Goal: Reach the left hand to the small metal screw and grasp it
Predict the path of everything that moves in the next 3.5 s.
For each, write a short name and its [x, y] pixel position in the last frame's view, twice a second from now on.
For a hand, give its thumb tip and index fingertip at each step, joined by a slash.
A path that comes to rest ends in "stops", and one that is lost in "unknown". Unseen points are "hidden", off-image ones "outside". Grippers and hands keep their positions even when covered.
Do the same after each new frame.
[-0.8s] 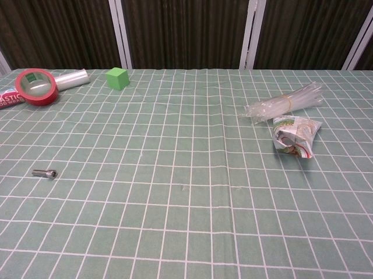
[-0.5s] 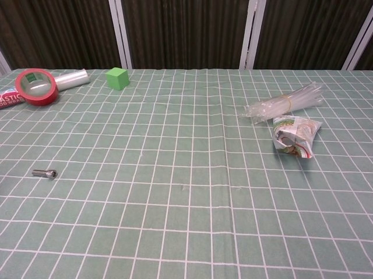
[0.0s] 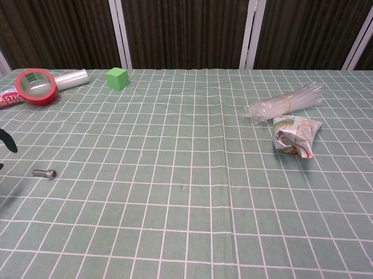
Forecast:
small metal screw: [45, 173] [45, 173] [45, 173] [45, 172] [47, 168] [52, 168] [58, 172] [60, 172]
left robot hand: [2, 165]/[15, 151] [23, 170]/[33, 159] [36, 173]/[43, 166] [37, 173]/[42, 167] [39, 169]/[43, 163] [44, 167]/[48, 161] [49, 171]/[57, 161] [50, 171]/[62, 157]

